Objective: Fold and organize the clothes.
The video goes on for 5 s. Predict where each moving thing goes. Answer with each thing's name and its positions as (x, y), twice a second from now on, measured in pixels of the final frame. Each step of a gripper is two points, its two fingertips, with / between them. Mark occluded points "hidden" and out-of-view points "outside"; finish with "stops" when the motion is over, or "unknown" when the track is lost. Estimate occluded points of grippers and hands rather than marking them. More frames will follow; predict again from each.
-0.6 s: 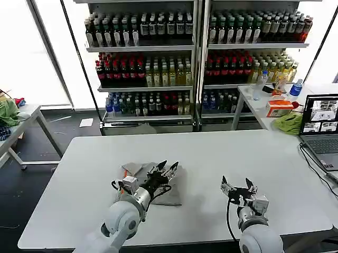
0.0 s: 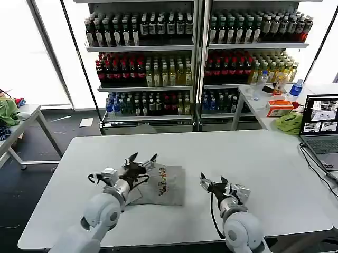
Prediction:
folded gray polo shirt: (150, 184) (150, 184) (150, 184) (152, 184) (155, 184) (170, 181) (179, 179) (184, 177) stops
robot's left gripper: (146, 153)/(162, 154) (111, 149)/(128, 150) (97, 152)/(115, 151) (94, 153)/(112, 152) (94, 154)/(112, 153) (96, 155)/(114, 154) (98, 156)/(116, 155) (99, 158)/(117, 156) (101, 159)/(119, 157) (100, 162)/(118, 160) (99, 165)/(118, 163)
robot's right gripper: (206, 173)/(223, 176) (180, 169)/(196, 170) (171, 170)/(187, 172) (177, 176)/(177, 176) (182, 175)/(182, 175) (194, 173)/(194, 173) (201, 165)/(214, 167) (205, 160)/(221, 161) (196, 171)/(212, 172) (194, 179)/(210, 181) (198, 179)/(214, 181)

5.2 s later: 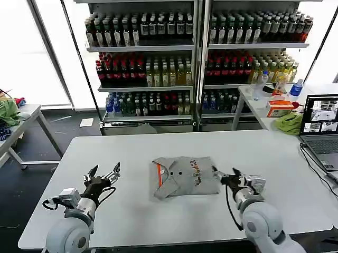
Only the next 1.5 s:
robot's left gripper: (99, 165)/(118, 162) (100, 162)/(120, 160) (100, 160)/(119, 158) (97, 156)/(117, 156)
robot's right gripper: (206, 171)/(223, 172) (250, 152)/(270, 153) (269, 149)/(293, 151) (273, 148)/(297, 150)

